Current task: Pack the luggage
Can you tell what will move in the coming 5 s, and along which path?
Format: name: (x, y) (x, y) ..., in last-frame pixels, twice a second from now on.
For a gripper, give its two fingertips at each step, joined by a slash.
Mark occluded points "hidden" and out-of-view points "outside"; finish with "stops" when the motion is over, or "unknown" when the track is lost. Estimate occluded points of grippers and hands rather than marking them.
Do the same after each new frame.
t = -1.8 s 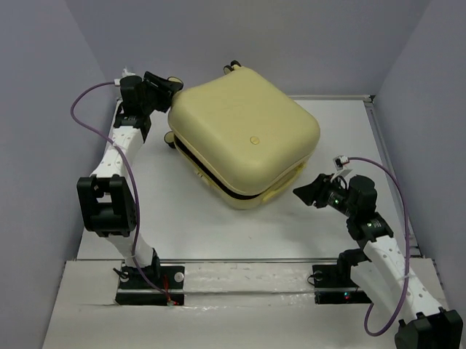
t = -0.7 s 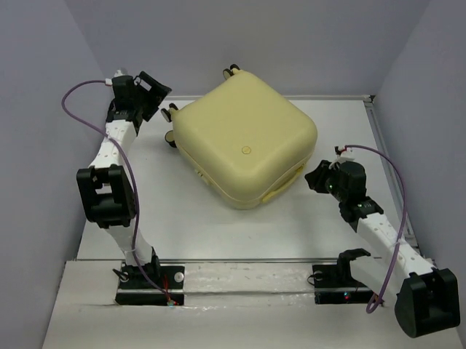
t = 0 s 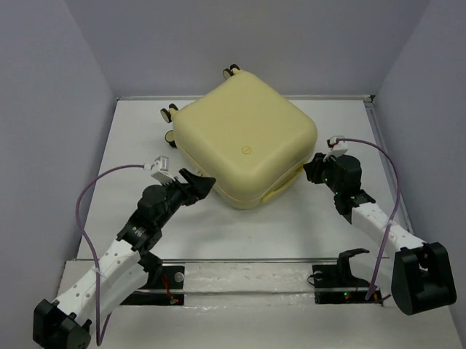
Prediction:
pale yellow wheeled suitcase: (243, 138) (243, 138) (243, 138) (243, 138) (243, 137) (244, 135) (245, 128) stops
robot's left gripper: (199, 182)/(213, 177) (224, 212)/(242, 214) (228, 208)/(247, 211) (227, 207)/(246, 210) (225, 205)/(244, 208) (231, 194)/(251, 197) (236, 189)/(256, 192) (240, 177)/(256, 178) (186, 134)/(204, 124) (170, 116)/(183, 101) (178, 111)/(188, 95)
robot's right gripper: (305, 164)/(311, 164) (304, 166)/(309, 166) (300, 168)/(306, 167) (302, 164)/(305, 164) (302, 161)/(302, 161) (290, 178)/(290, 178) (257, 206)/(257, 206) (226, 234)/(226, 234) (260, 220)/(260, 220) (263, 226)/(263, 226) (260, 230)/(260, 230)

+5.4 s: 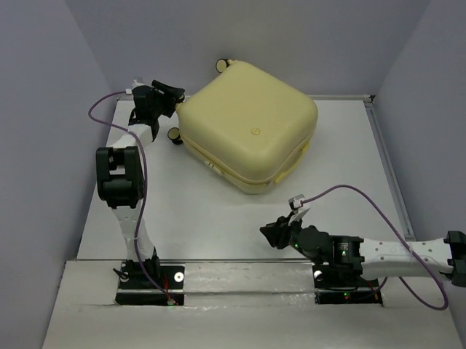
pale yellow wheeled suitcase: (247, 126) (241, 131) (230, 140) (228, 142) (228, 143) (229, 144) (231, 145) (231, 145) (227, 142) stops
robot's left gripper: (179, 101)/(184, 90) (170, 110)/(174, 100) (151, 130)/(158, 119) (152, 144)/(158, 132) (152, 144)/(159, 132) (155, 145)/(162, 133) (158, 155)/(164, 143) (140, 149)/(156, 134) (216, 177)/(235, 179) (234, 206)/(253, 210) (249, 199)/(267, 202)
robot's right gripper: (260, 227)/(266, 224) (283, 191)/(290, 190) (271, 193)/(277, 190) (284, 193)/(291, 192) (292, 187)/(301, 186) (290, 187)/(298, 186) (285, 190)/(289, 189) (280, 194)/(283, 194) (269, 193)/(272, 192) (280, 194)/(284, 193) (292, 184)/(297, 184)

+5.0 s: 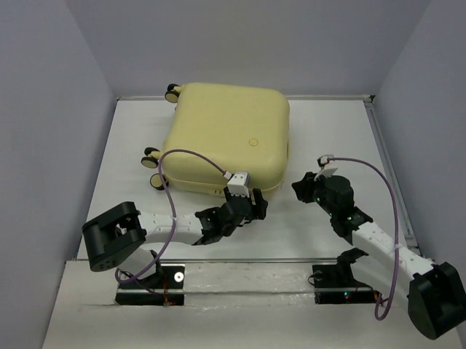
robot's left gripper: (249, 199)/(267, 201) (243, 195)/(260, 194) (241, 194)/(258, 192) (241, 195)/(257, 193) (240, 194)/(255, 193) (248, 192)/(263, 192) (249, 192)/(263, 192) (240, 186)/(254, 186) (189, 180)/(204, 174) (205, 192)/(217, 189) (220, 188)/(232, 187)
robot's right gripper: (291, 184)/(296, 183) (276, 188)/(282, 185) (278, 183)/(287, 177) (276, 182)/(281, 179) (279, 179)/(279, 179) (274, 194)/(274, 194) (268, 196)/(268, 196) (262, 209)/(265, 207) (279, 187)/(291, 186) (272, 185)/(280, 182) (274, 184)/(274, 184)

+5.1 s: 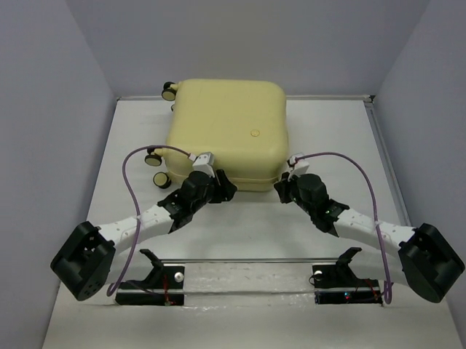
pale yellow wheeled suitcase: (226, 135) (228, 133) (229, 131) (229, 131) (230, 131) (231, 134) (232, 136) (237, 139) (244, 143) (250, 144) (252, 144)
robot's left gripper: (223, 187)/(235, 186) (235, 180)/(248, 180) (218, 172)/(237, 169) (152, 152)/(167, 138) (156, 140)/(166, 124) (161, 132)/(165, 120) (158, 133)/(164, 122) (182, 171)/(189, 165) (197, 174)/(207, 169) (212, 175)/(224, 173) (215, 176)/(227, 175)
robot's right gripper: (273, 185)/(273, 185) (264, 190)/(264, 190) (259, 191)/(259, 191) (258, 192)/(258, 192) (259, 192)/(259, 192) (259, 193)/(259, 193) (246, 190)/(246, 190) (246, 197)/(246, 197) (219, 216)/(219, 216) (224, 214)/(224, 214) (270, 195)/(270, 195)

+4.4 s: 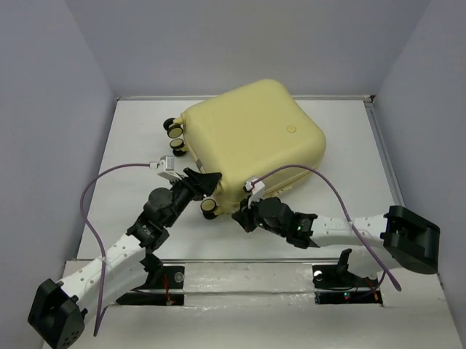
pale yellow wheeled suitcase: (249, 144) (251, 144) (251, 144) (241, 144) (230, 144) stops
robot's left gripper: (210, 176)/(221, 174) (215, 176)/(227, 174) (226, 182)/(239, 184) (257, 203)/(267, 208) (276, 199)/(281, 202) (198, 186)/(217, 188) (168, 210)/(194, 205) (163, 185)/(189, 178) (175, 187)/(200, 184) (179, 192)/(200, 189) (182, 190)/(201, 187)
robot's right gripper: (230, 217)/(230, 217) (244, 211)/(248, 209) (311, 187)/(311, 187) (294, 152)/(294, 152) (293, 166)/(297, 165) (288, 196)/(290, 196) (282, 197)/(287, 197) (280, 197)/(286, 196) (278, 196)/(284, 194) (276, 191)/(281, 188) (278, 187)/(278, 187)

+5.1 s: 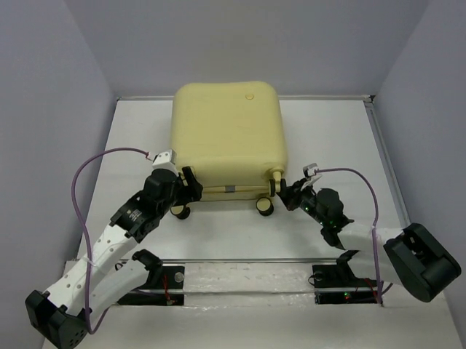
pale yellow wheeled suitcase: (228, 142) (235, 145) (245, 146) (242, 146) (246, 147) (246, 147) (247, 146) (250, 144) (252, 142) stops
robot's left gripper: (183, 189)/(202, 186) (192, 188)/(209, 185) (212, 195)/(229, 194) (204, 191)/(220, 187) (219, 196)/(232, 192) (219, 195)/(235, 190) (218, 194)/(233, 189) (213, 193)/(228, 188) (203, 205)/(213, 201) (221, 211)/(232, 211) (217, 199)/(230, 197)
robot's right gripper: (274, 189)/(274, 189) (251, 202)/(251, 202) (199, 210)/(199, 210) (187, 206)/(188, 205) (209, 226)/(223, 217) (214, 208)/(232, 197) (203, 205)/(220, 192) (205, 198)/(219, 190) (227, 197)/(240, 189) stops

